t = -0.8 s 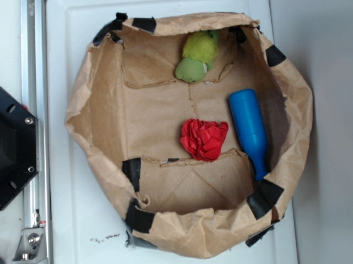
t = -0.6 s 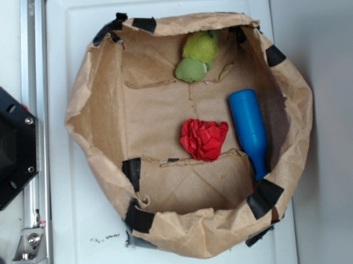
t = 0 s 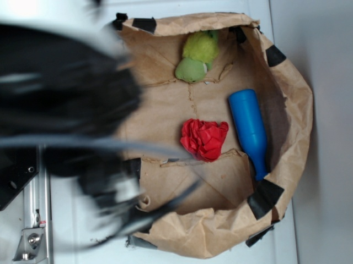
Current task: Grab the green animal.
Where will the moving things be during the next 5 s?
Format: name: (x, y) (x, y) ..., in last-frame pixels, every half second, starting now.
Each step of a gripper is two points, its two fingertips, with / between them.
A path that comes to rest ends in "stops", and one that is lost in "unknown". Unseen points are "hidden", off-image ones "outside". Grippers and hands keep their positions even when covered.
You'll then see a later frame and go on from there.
black robot gripper: (127, 210)/(85, 148) (214, 142)/(177, 89) (232, 109)/(194, 58) (200, 118)/(163, 67) (177, 135)/(139, 85) (167, 131)/(129, 80) (166, 127)/(129, 76) (173, 123)/(136, 73) (220, 125)/(181, 74) (241, 121)/(202, 69) (245, 106)/(206, 56)

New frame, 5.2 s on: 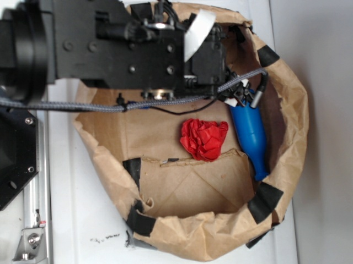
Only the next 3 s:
blue plastic bottle: (249, 130) (249, 130) (250, 133) (249, 133) (250, 135) (252, 139) (254, 142)
black robot gripper: (244, 99)/(206, 50) (243, 94)/(204, 48) (242, 81)/(201, 40) (237, 77)/(198, 38) (238, 81)/(206, 48) (237, 96)/(211, 64) (236, 110)/(215, 80)

